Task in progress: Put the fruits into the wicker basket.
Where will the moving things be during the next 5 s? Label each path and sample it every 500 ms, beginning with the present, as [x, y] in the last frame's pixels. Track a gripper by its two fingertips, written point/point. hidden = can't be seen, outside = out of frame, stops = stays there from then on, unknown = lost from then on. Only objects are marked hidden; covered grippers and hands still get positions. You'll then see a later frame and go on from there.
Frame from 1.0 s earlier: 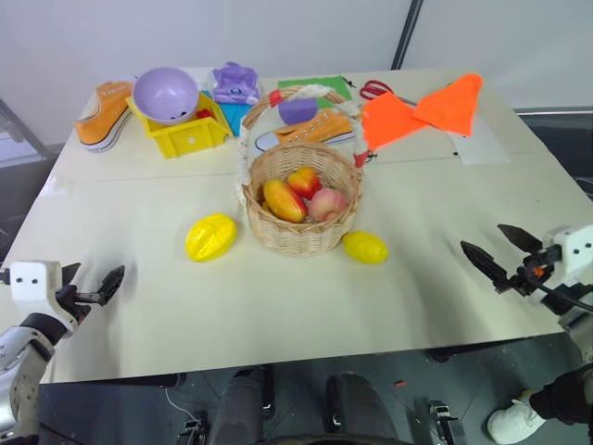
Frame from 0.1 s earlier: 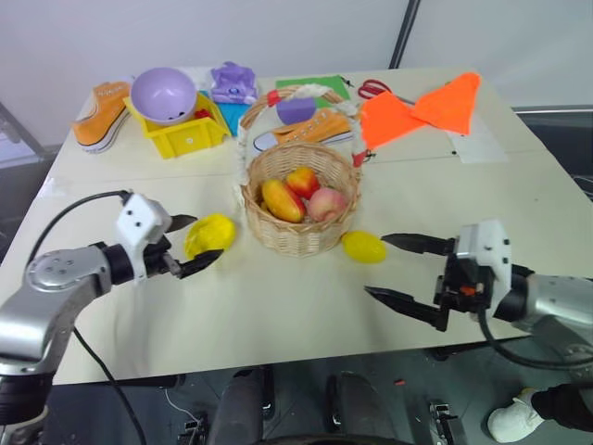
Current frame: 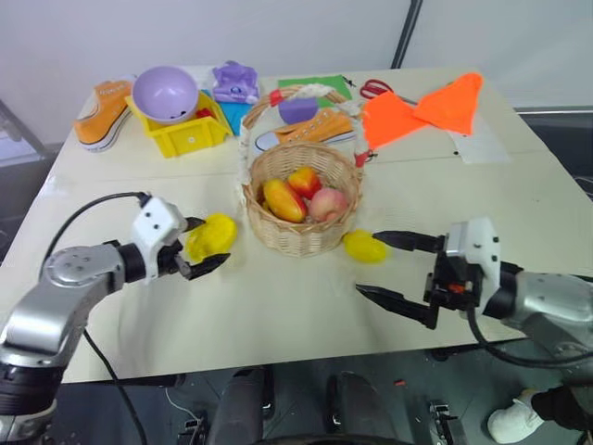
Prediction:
yellow starfruit: [210, 236] [212, 235] [215, 201] [318, 206] [312, 206] [312, 206] [310, 207] [305, 206] [309, 203] [392, 195] [476, 184]
yellow lemon: [365, 247] [365, 247] [371, 247] [371, 247] [366, 247] [378, 255] [309, 179] [310, 172] [317, 174] [403, 174] [495, 173]
wicker basket: [302, 185] [302, 185] [309, 185] [309, 185] [304, 185] [304, 185] [302, 185] [297, 185] [301, 182] [390, 178] [480, 172]
yellow-red mango: [284, 200] [284, 200] [290, 199] [290, 193] [283, 194] [283, 194] [281, 194] [276, 195] [277, 192] [362, 182] [450, 170]
red-yellow apple: [304, 183] [304, 183] [309, 183] [309, 183] [305, 182] [305, 182] hidden [296, 182] [298, 181] [381, 176] [469, 171]
pink peach: [328, 205] [328, 205] [334, 205] [335, 203] [332, 203] [332, 203] hidden [322, 203] [327, 201] [355, 200] hidden
left gripper: [206, 221]/[231, 254] [208, 221]/[225, 240] [199, 182]/[225, 209] [293, 158]/[322, 197] [279, 214]/[293, 261] [264, 228]/[278, 275] [246, 203]/[266, 245] [249, 196]/[272, 238] [257, 179]/[283, 220] [272, 182]/[296, 223] [284, 183]/[307, 225]
right gripper: [372, 235]/[355, 286] [355, 241]/[338, 292] [364, 227]/[347, 278] [394, 212]/[369, 251] [381, 233]/[359, 263] [382, 245]/[368, 269] [317, 166]/[295, 194] [349, 155]/[323, 193] [364, 140]/[342, 156] [462, 144]/[446, 149] [561, 151]/[548, 158]

